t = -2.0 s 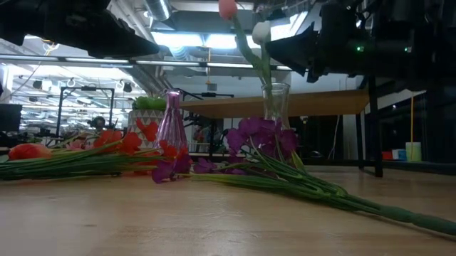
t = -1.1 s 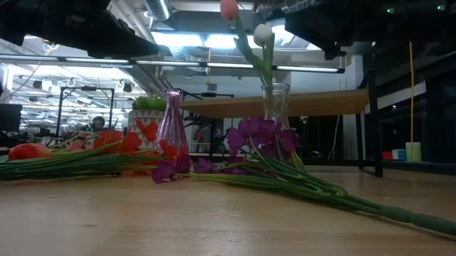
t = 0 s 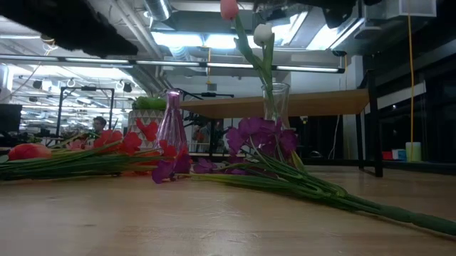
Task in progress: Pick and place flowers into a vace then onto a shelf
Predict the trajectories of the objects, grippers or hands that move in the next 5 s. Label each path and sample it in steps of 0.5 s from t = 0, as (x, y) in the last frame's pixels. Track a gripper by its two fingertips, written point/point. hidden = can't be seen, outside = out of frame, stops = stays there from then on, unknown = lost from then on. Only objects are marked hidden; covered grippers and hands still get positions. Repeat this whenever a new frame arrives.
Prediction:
red flower bunch: (93, 156) (93, 156) (93, 156) (93, 156) (93, 156) (93, 156) (93, 156) (92, 156) (91, 156) (95, 155) (102, 135)
robot's left gripper: (136, 51)/(136, 51) (115, 62)/(115, 62) (45, 69)/(45, 69) (46, 84)/(44, 83) (49, 87)/(44, 79) (52, 89)/(49, 82) (12, 149)/outside (36, 148)/(30, 154) (24, 175)/(16, 184) outside (3, 155)/(3, 155)
robot's right gripper: outside (299, 30)/(298, 30) (312, 51)/(312, 51) stops

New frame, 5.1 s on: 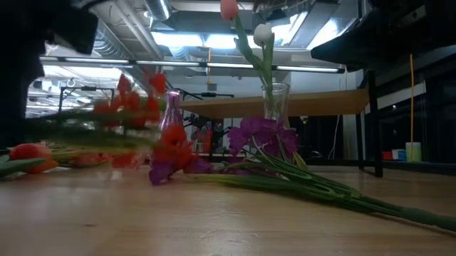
red flower bunch: (103, 130) (118, 54) (113, 27) (108, 11) (169, 11) (222, 11) (240, 14) (240, 14) (240, 14) (242, 14) (244, 14)
robot's left gripper: (14, 139)/(13, 139) (63, 64)/(62, 63) (86, 43)/(86, 42) outside outside outside outside outside outside outside outside
robot's right gripper: (313, 51)/(312, 52) (313, 52)/(312, 52) (313, 52)/(312, 52) (314, 16)/(314, 17) outside outside outside outside outside outside outside

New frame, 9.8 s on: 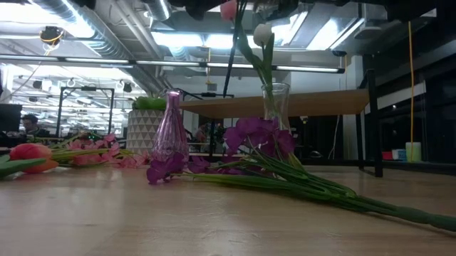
red flower bunch: (239, 14) (247, 16) (281, 10) (294, 10) (297, 12) (294, 19) (289, 25) (284, 34) (282, 44) (280, 55) (281, 61)
robot's left gripper: outside outside (186, 27)/(186, 27) (169, 33)/(169, 33) stops
robot's right gripper: outside outside outside outside outside (290, 1)/(290, 1) (283, 20)/(283, 20) (277, 30)/(277, 31) (275, 36)/(275, 40) (281, 38)/(281, 47) (301, 45)/(299, 53)

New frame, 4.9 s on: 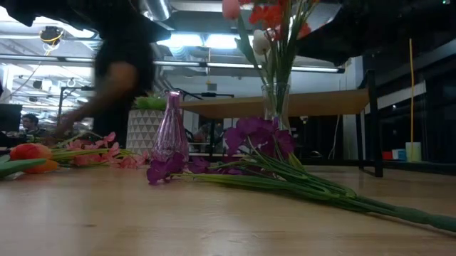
robot's left gripper: (170, 36)/(170, 36) (169, 36)/(169, 36) (167, 46)/(167, 46) (172, 51)/(172, 51) (144, 64)/(144, 64) outside outside outside outside outside outside
robot's right gripper: (296, 43)/(295, 51) (317, 45)/(313, 53) (332, 38)/(328, 41) (340, 26)/(340, 26) (364, 26)/(364, 26) (380, 22)/(379, 22) (380, 23)/(379, 23) (382, 25)/(381, 25) (387, 23)/(387, 23) (390, 22)/(390, 22) (391, 24)/(390, 24)

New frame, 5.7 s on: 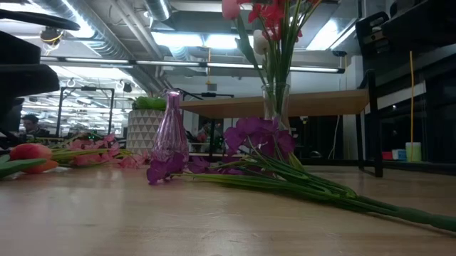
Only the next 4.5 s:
coral and orange tulips: (21, 161) (25, 161) (41, 147) (56, 75) (57, 9) (105, 13) (153, 17) (198, 16) (242, 18) (244, 18)
robot's left gripper: outside outside outside (5, 71)/(6, 71) outside outside outside outside outside outside
robot's right gripper: (391, 25)/(391, 25) (391, 25)/(391, 25) (392, 27)/(391, 28) (391, 27)/(391, 27) (387, 14)/(386, 14) outside outside outside outside outside

